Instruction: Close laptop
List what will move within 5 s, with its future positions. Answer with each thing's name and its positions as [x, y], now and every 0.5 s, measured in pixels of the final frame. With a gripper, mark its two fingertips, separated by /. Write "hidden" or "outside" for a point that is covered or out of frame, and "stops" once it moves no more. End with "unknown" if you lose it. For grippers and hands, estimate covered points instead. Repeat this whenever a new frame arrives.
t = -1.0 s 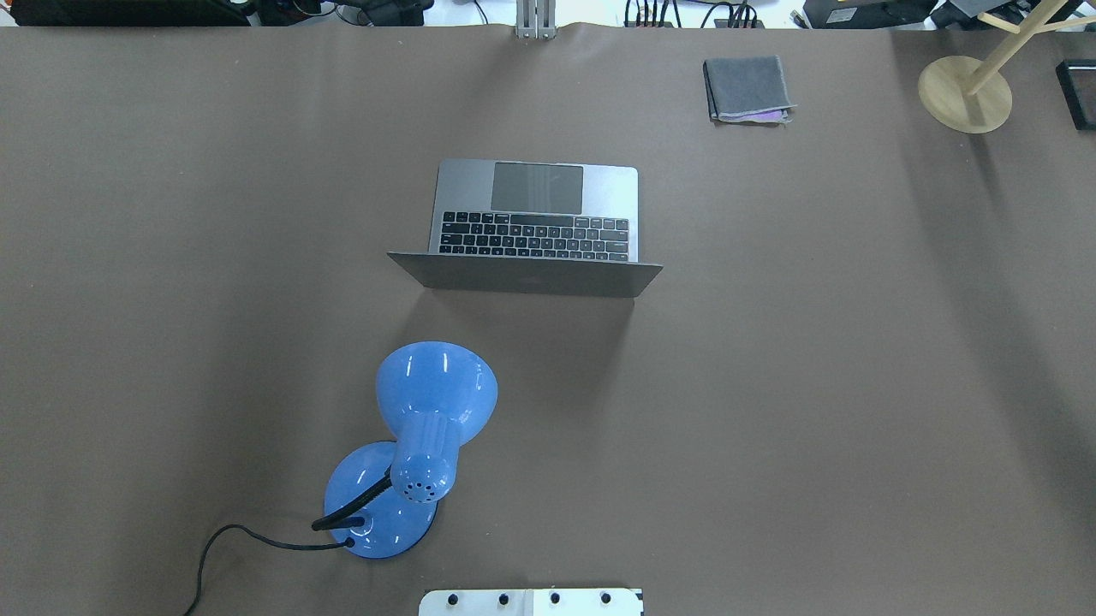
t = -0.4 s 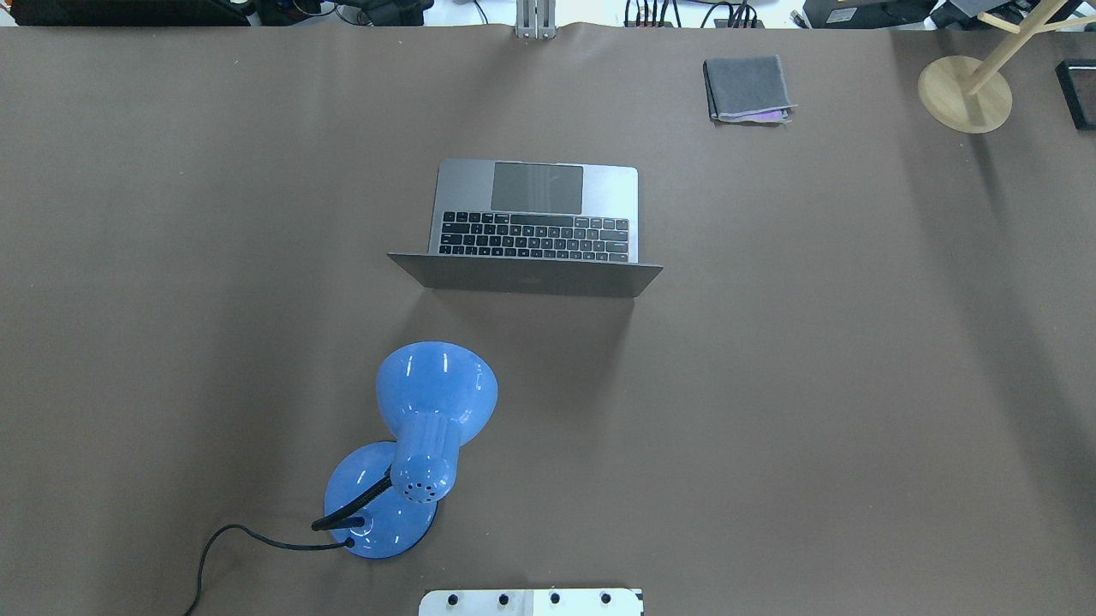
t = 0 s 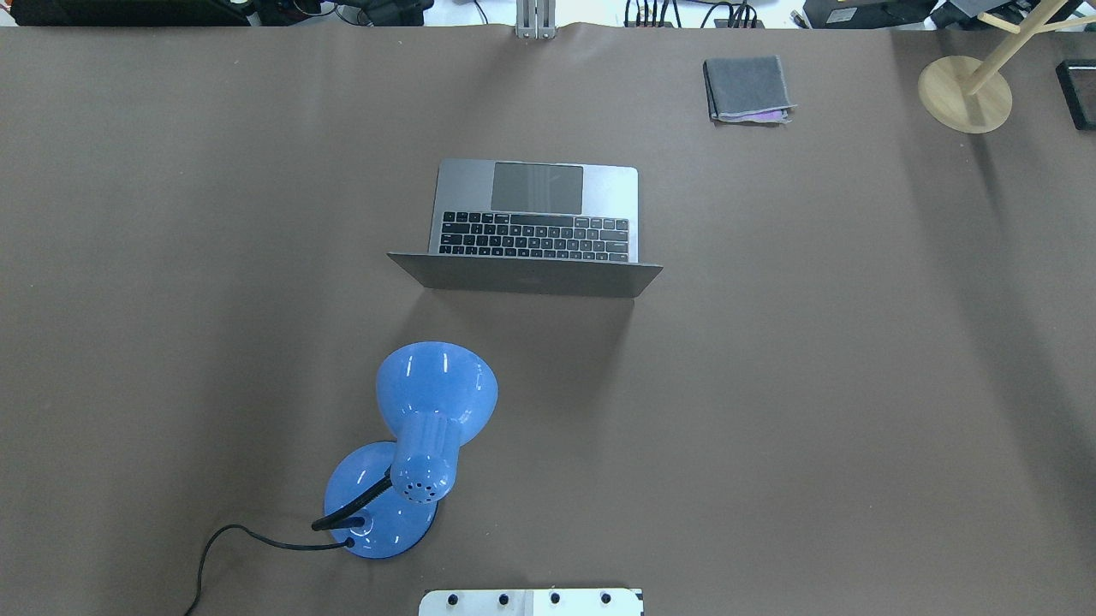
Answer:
robot's left gripper: outside outside outside outside [155, 293]/[217, 275] [331, 324]/[336, 323] [390, 331]/[390, 331] [413, 312]/[413, 312] [421, 273]/[421, 273] [429, 235]/[429, 235] [435, 198]/[435, 198]
robot's right gripper: outside outside outside [1076, 236]/outside [887, 283]/[931, 286] [750, 341]/[751, 341] [676, 353]/[676, 353] [654, 330]/[654, 330] [645, 304]/[645, 304] [636, 264]/[636, 264] [630, 214]/[630, 214]

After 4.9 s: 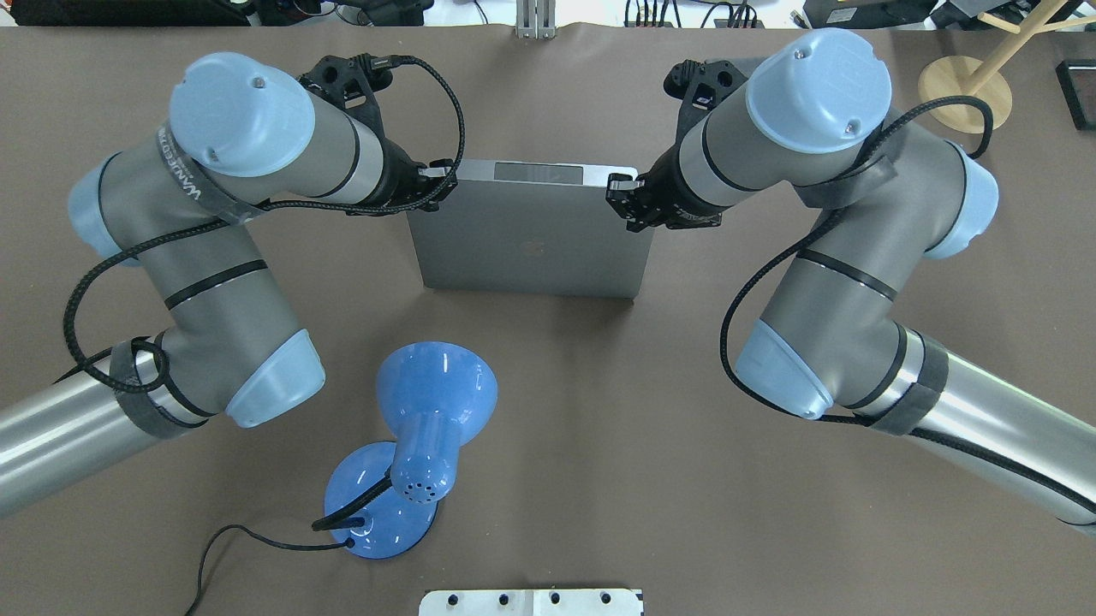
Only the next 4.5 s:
robot's left gripper: [433, 203]/[433, 203] [439, 183]/[439, 183] [448, 177]/[448, 177] [450, 182]/[450, 182] [416, 156]/[418, 156] [168, 149]/[219, 149] outside outside outside outside
robot's right gripper: [630, 222]/[630, 222] [613, 182]/[613, 182] [607, 171]/[607, 171] [611, 180]/[611, 180] [625, 151]/[626, 151] [801, 105]/[825, 114] [1065, 149]/outside outside stops

